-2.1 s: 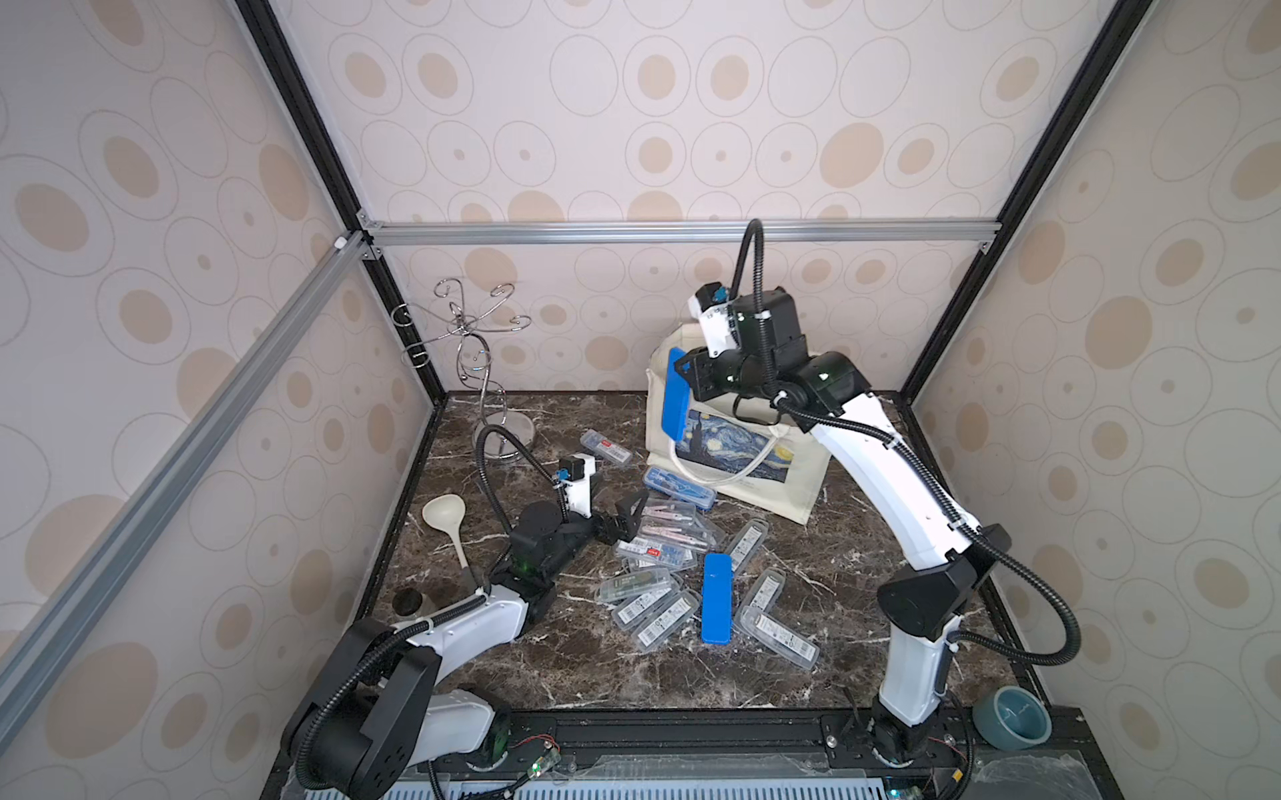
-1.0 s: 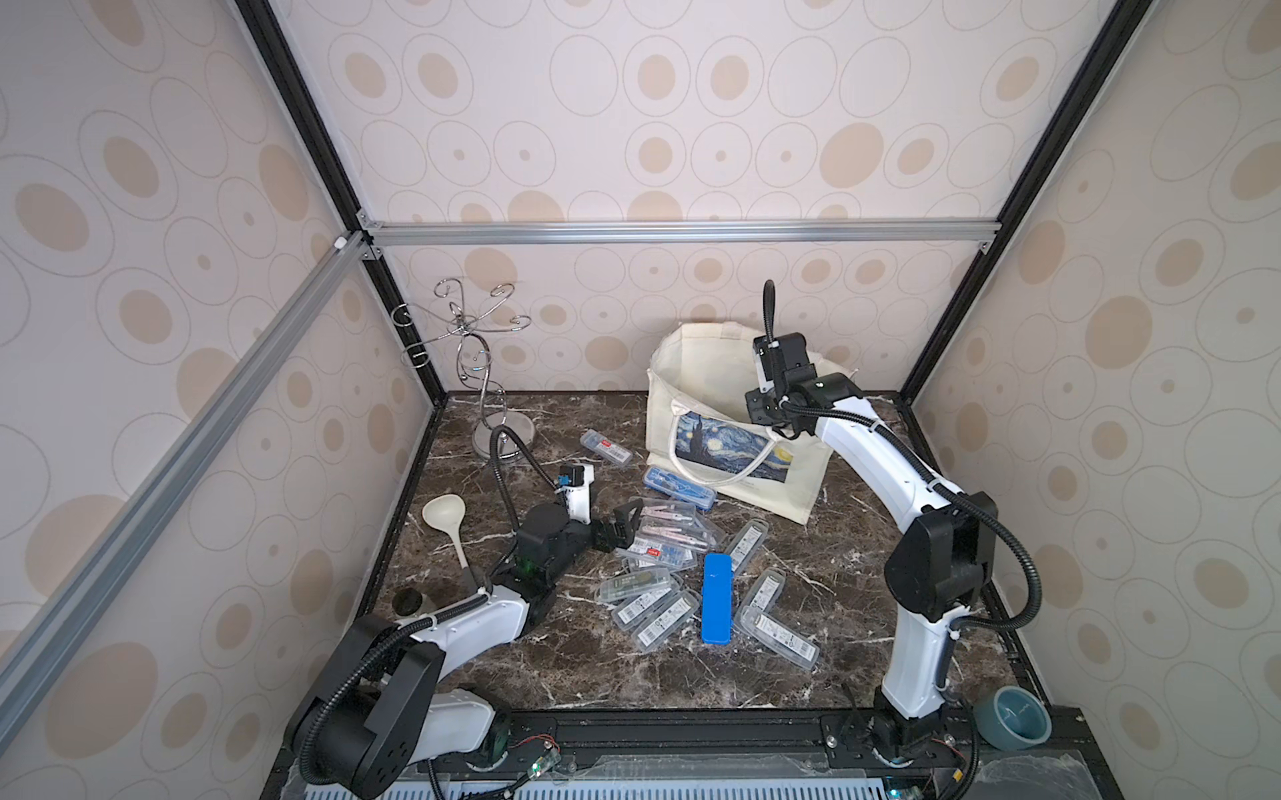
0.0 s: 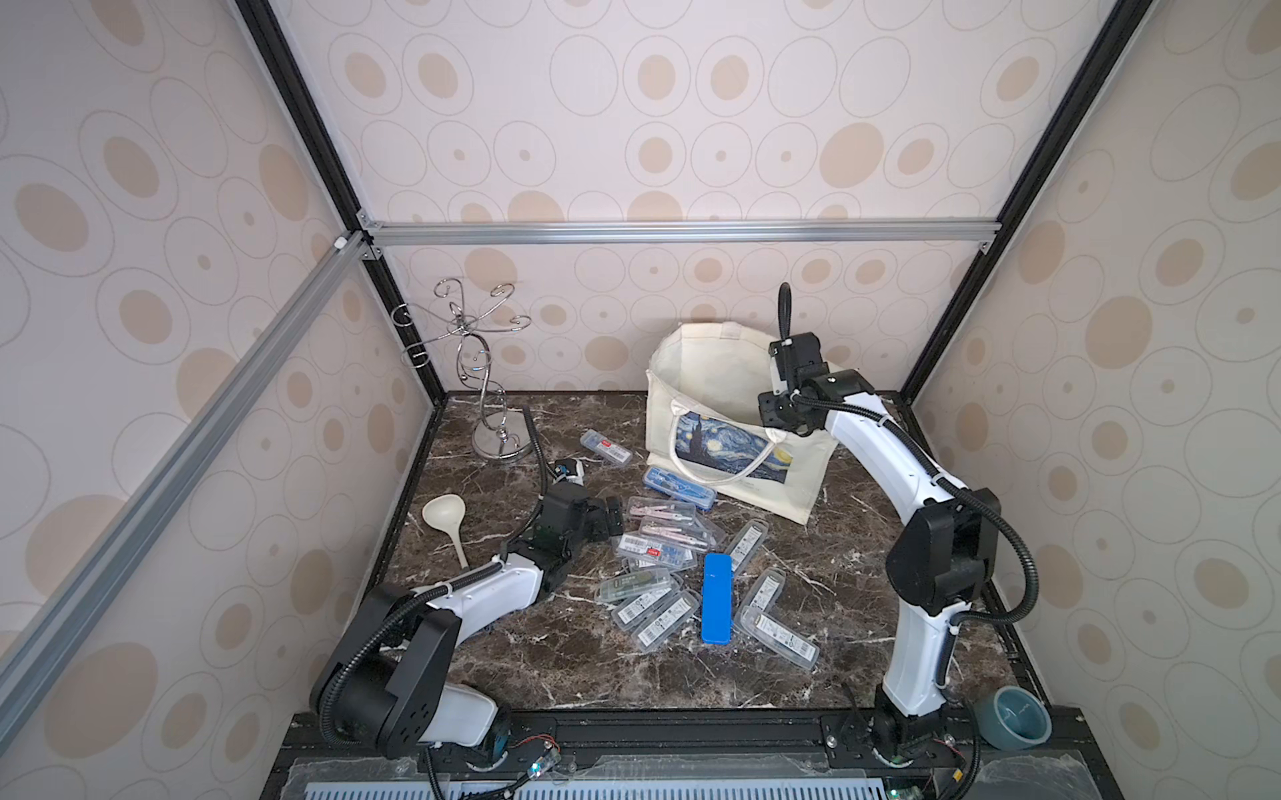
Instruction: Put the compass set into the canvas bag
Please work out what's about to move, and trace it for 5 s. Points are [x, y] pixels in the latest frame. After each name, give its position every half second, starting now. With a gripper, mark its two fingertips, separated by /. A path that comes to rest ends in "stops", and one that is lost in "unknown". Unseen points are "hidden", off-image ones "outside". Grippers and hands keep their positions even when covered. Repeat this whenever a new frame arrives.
robot's left gripper: [577, 510]/[621, 501] [573, 513]/[617, 503] [567, 501]/[612, 488] [570, 471]/[609, 453] [579, 468]/[614, 446] [583, 456]/[616, 435] [575, 467]/[606, 451] [569, 470]/[600, 460] [576, 456]/[607, 452] [582, 460]/[600, 458] [578, 470]/[594, 468]
robot's right gripper: [767, 413]/[782, 410] [766, 398]/[787, 395] [753, 404]/[778, 396] [716, 489]/[735, 470] [716, 509]/[734, 490] [714, 512]/[732, 494] [711, 508]/[729, 491] stops

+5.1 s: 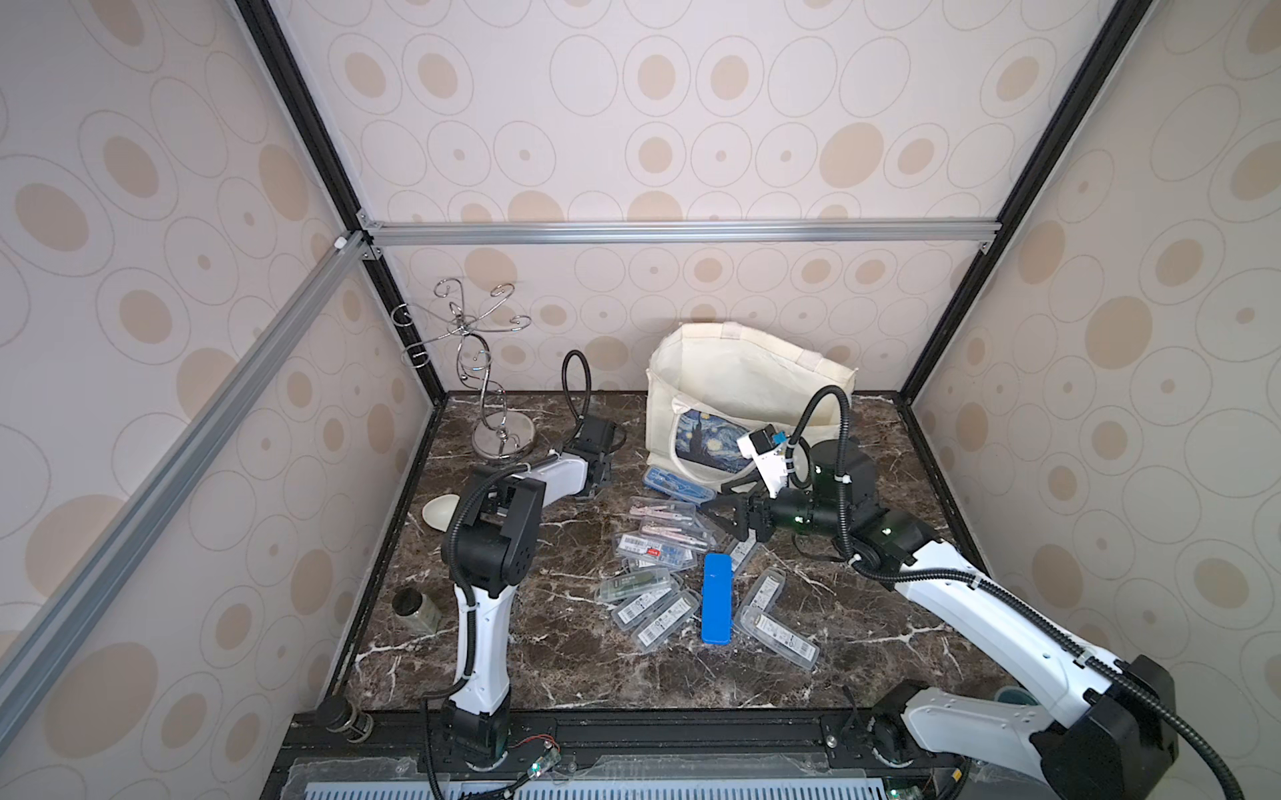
clear compass case with red label: hidden hidden [617, 456] [657, 470] [659, 484] [659, 484] [660, 478] [704, 414] [749, 366] hidden hidden
robot's left gripper: [576, 474]/[593, 472] [572, 463]/[590, 460] [608, 467]/[627, 470] [650, 475]/[669, 484] [658, 473]/[677, 483] [658, 471]/[679, 482] [648, 465]/[693, 491] [645, 476]/[690, 501] [643, 478]/[688, 498] stops
robot's right gripper: [703, 507]/[720, 490] [703, 496]/[724, 482] [702, 468]/[725, 457] [678, 452]/[699, 444] [664, 458]/[681, 453] [663, 456]/[670, 455] [665, 446]/[671, 444] [701, 384]/[708, 382] [780, 336]/[789, 335] [773, 394]/[780, 393] [769, 423]/[776, 421]

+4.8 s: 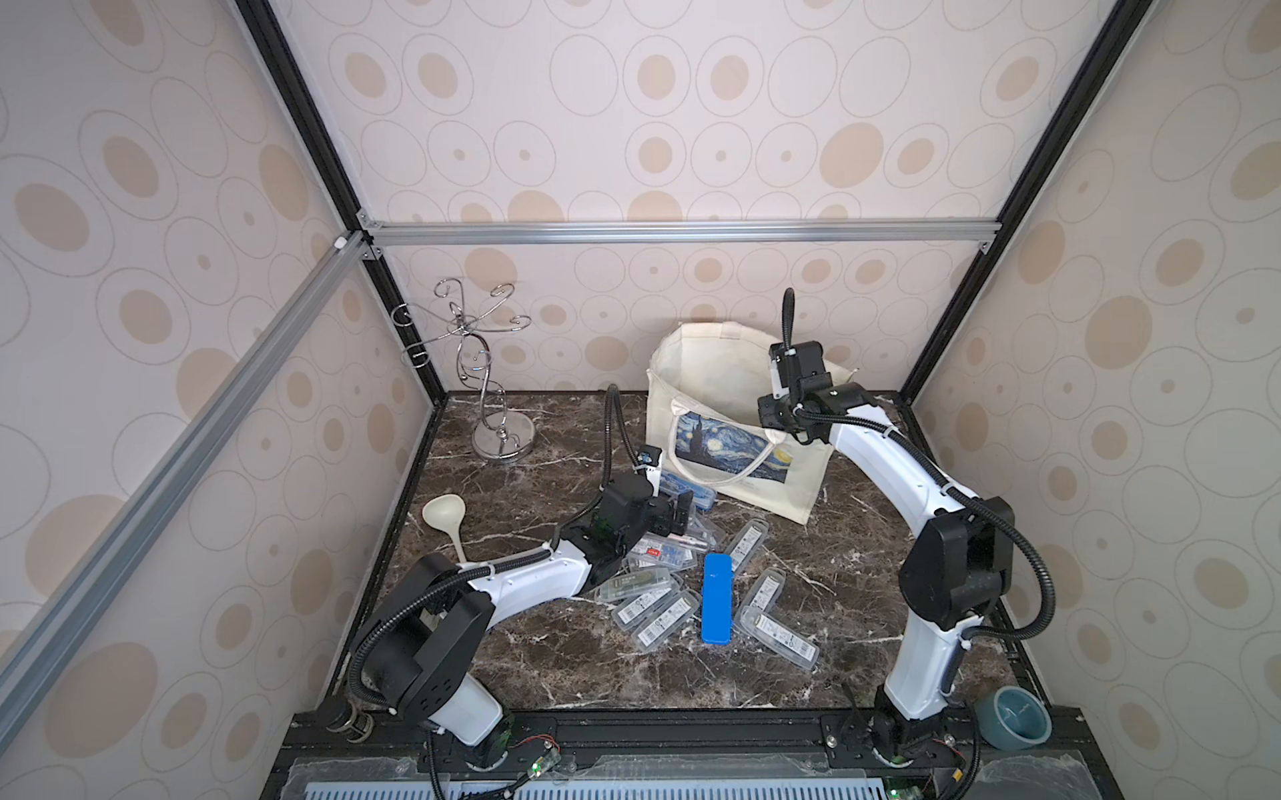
robot's left gripper: [644, 482]/[690, 492] [626, 497]/[672, 500] [618, 507]/[665, 511] [610, 509]/[657, 517] [615, 512]/[662, 522] [627, 502]/[672, 512] stops
robot's right gripper: [771, 412]/[778, 410] [767, 425]/[777, 423] [758, 415]/[780, 409] [770, 391]/[797, 384] [761, 444]/[791, 433] [765, 542]/[796, 536] [764, 629]/[803, 622] [754, 637]/[798, 622] [748, 638]/[791, 622] [753, 646]/[792, 632] [760, 637]/[784, 630]

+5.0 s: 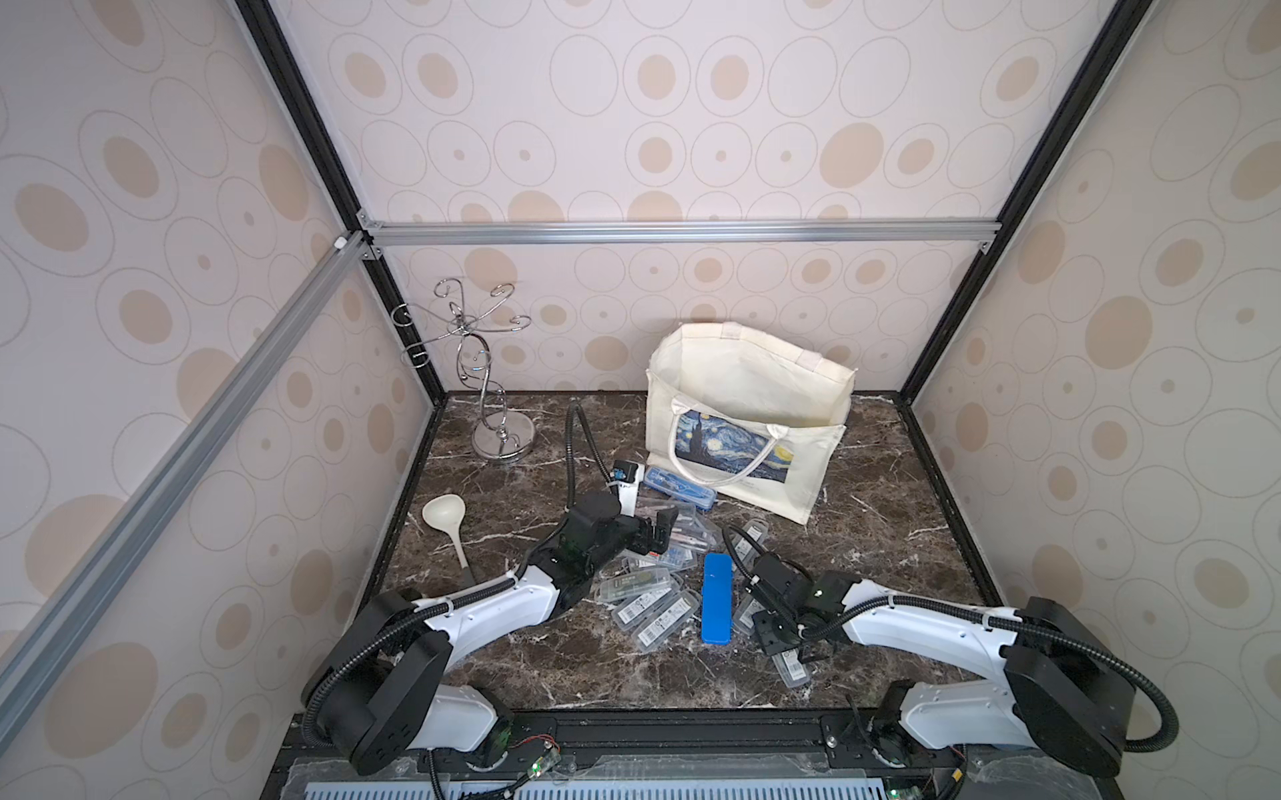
clear compass case with white label: [783, 652] [778, 632] [749, 544] [714, 439] [735, 408] [763, 408] hidden hidden hidden hidden hidden
robot's left gripper: [632, 498]/[675, 509] [631, 498]/[674, 509] [625, 493]/[670, 502] [617, 499]/[663, 508] [616, 499]/[662, 508] [627, 503]/[671, 513] [639, 506]/[683, 519] [662, 526]/[704, 551] [702, 533]/[742, 569] [741, 553]/[774, 595] [756, 577]/[779, 615]
robot's right gripper: [762, 636]/[783, 629] [760, 622]/[781, 614] [734, 555]/[755, 546] [676, 433]/[697, 424] [725, 350]/[746, 345] [738, 398]/[757, 391] [748, 422]/[766, 416] [743, 424]/[767, 416] [745, 393]/[780, 384] [793, 390]/[843, 384] [847, 430]/[906, 433]

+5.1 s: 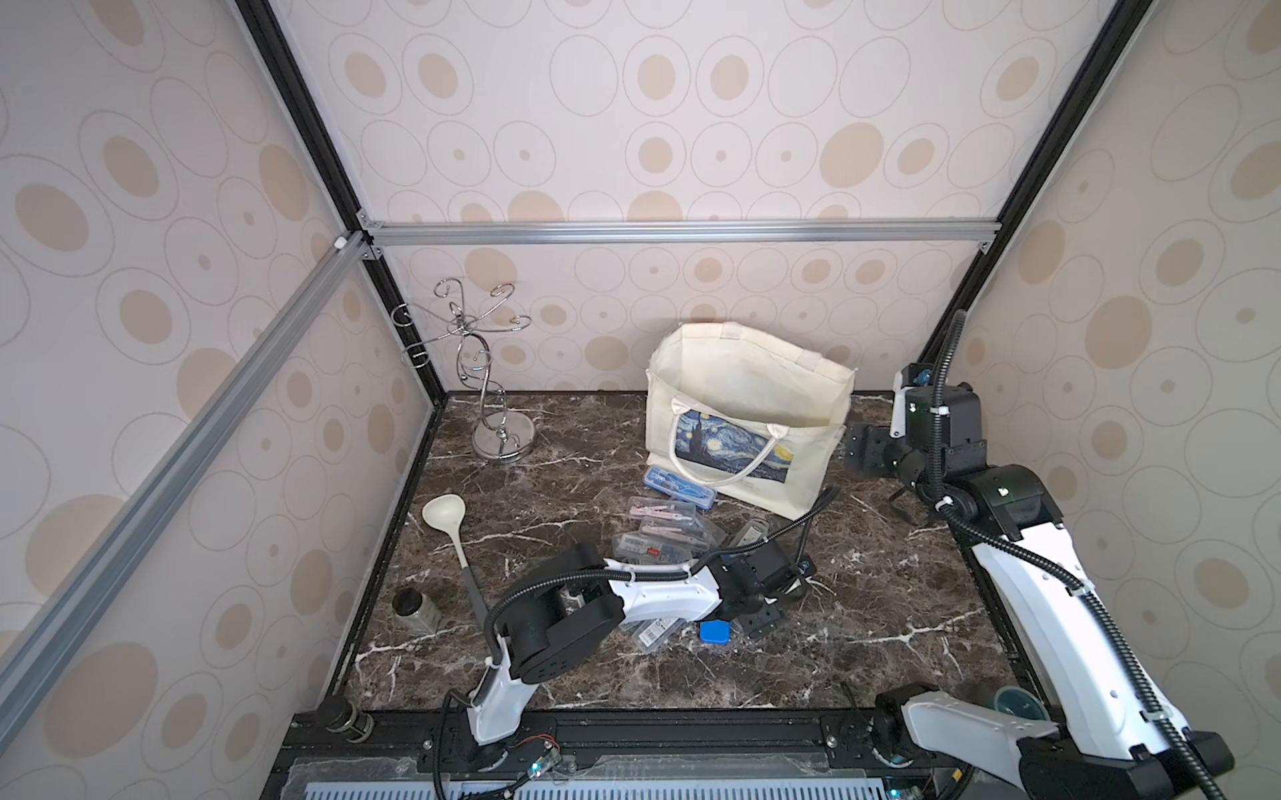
clear compass case with white label: hidden hidden [771, 592] [772, 555] [725, 508] [693, 486] [686, 494] [686, 494] [690, 491] [700, 429] [762, 382]
robot's left gripper: [755, 581]/[776, 617] [762, 594]/[773, 615] [760, 589]/[772, 608] [757, 549]/[773, 568] [711, 508]/[732, 521] [679, 488]/[702, 497] [676, 481]/[698, 490] [675, 480]/[697, 489] [663, 474]/[711, 493] [651, 496]/[701, 521] [636, 505]/[687, 523]
robot's right gripper: [849, 433]/[908, 436] [860, 434]/[920, 439] [852, 435]/[911, 439] [828, 438]/[881, 437] [785, 446]/[824, 440] [731, 451]/[755, 442] [680, 464]/[702, 453] [679, 465]/[690, 460] [681, 463]/[687, 460] [698, 407]/[705, 405] [767, 337]/[775, 336]

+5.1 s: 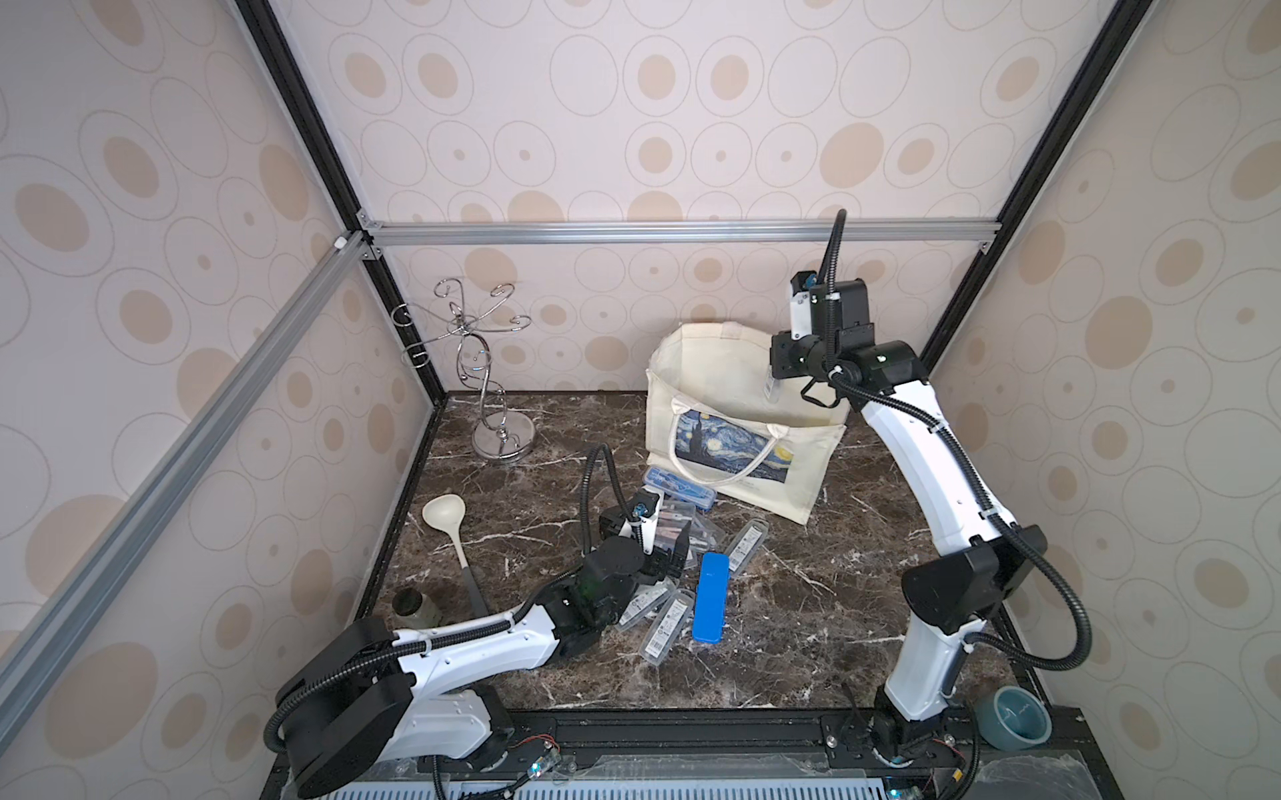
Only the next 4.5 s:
clear compass case with white label: [777, 374] [783, 406] hidden hidden hidden hidden hidden hidden hidden hidden
robot's left gripper: [637, 505]/[688, 522] [639, 503]/[689, 519] [637, 504]/[687, 518] [631, 505]/[681, 518] [617, 507]/[667, 516] [612, 516]/[660, 528] [609, 525]/[657, 537] [598, 526]/[647, 532] stops
robot's right gripper: [773, 348]/[782, 346] [779, 413]/[786, 412] [775, 423]/[787, 421] [763, 412]/[793, 408] [770, 382]/[804, 377] [744, 438]/[768, 419] [689, 527]/[713, 499] [702, 581]/[738, 568] [694, 595]/[733, 586] [697, 599]/[736, 589]

